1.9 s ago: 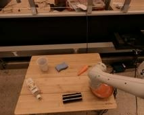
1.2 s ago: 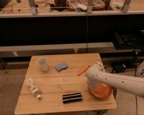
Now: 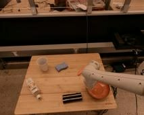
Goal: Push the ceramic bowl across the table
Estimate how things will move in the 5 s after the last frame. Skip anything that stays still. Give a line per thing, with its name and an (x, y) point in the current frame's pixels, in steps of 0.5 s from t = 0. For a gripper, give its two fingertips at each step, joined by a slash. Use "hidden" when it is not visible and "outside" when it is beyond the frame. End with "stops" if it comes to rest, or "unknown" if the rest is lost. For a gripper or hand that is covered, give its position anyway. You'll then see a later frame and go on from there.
orange ceramic bowl: (98, 89) (98, 89) (96, 89) (95, 90) (94, 90) (94, 90) (93, 90) (92, 90) (92, 90) (91, 90) (90, 90)
robot's right gripper: (90, 90)/(86, 88) (89, 90)/(85, 88) (88, 90)/(84, 88) (87, 90)/(83, 88) (86, 90)/(82, 89) (85, 91)/(81, 89) (85, 91)/(80, 89) (84, 91)/(80, 89) (83, 91)/(79, 90) (83, 91)/(78, 90) (82, 92)/(78, 90)

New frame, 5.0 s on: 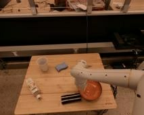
orange ceramic bowl: (90, 90) (90, 90) (89, 90) (88, 91) (88, 91) (87, 91) (87, 91) (86, 91) stops
black and white striped cloth: (71, 99) (71, 99) (70, 99) (69, 100) (69, 100) (68, 100) (68, 100) (67, 101) (67, 101) stops
robot's right gripper: (82, 92)/(78, 90) (82, 92)/(77, 91) (81, 92)/(77, 91) (80, 93)/(76, 91) (80, 93)/(76, 92) (80, 93)/(75, 92) (79, 93)/(75, 92) (79, 93)/(74, 92) stops

